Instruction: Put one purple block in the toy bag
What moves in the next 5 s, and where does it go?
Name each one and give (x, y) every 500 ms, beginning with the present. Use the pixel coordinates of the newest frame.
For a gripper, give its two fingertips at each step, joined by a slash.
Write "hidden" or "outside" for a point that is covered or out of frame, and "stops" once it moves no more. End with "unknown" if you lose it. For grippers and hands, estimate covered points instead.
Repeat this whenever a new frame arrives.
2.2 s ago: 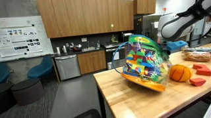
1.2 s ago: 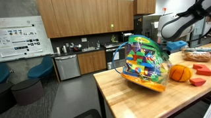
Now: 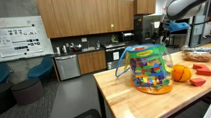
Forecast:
black robot gripper: (153, 43)/(163, 43) (158, 30)/(167, 31) (162, 31)/(172, 33) (164, 32)/(173, 35) (164, 32)/(172, 35) (161, 36)/(170, 39) (161, 46)/(169, 48) (166, 56)/(175, 58) (167, 60)/(177, 62) (167, 63)/(177, 64) (164, 62)/(173, 64)

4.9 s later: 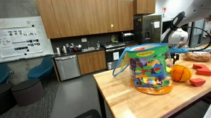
purple block: (168, 61) (168, 61) (168, 61) (168, 61) (168, 61) (168, 61) (168, 61) (167, 61) hidden hidden (159, 29)
black robot gripper: (164, 62)/(173, 64) (163, 63)/(172, 65) (164, 63)/(173, 65) (166, 64)/(175, 65) (166, 63)/(175, 65) (165, 62)/(171, 64) (165, 61)/(170, 63) (164, 58)/(169, 60) (162, 48)/(167, 50) (159, 38)/(164, 40) (157, 28)/(162, 29)

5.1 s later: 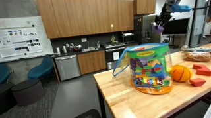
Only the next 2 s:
purple block: (159, 29) (155, 30) (151, 32) hidden hidden
black robot gripper: (156, 27)/(161, 28) (152, 28)/(157, 29) (148, 29)/(153, 30) (144, 35)/(152, 34) (145, 39)/(154, 38)

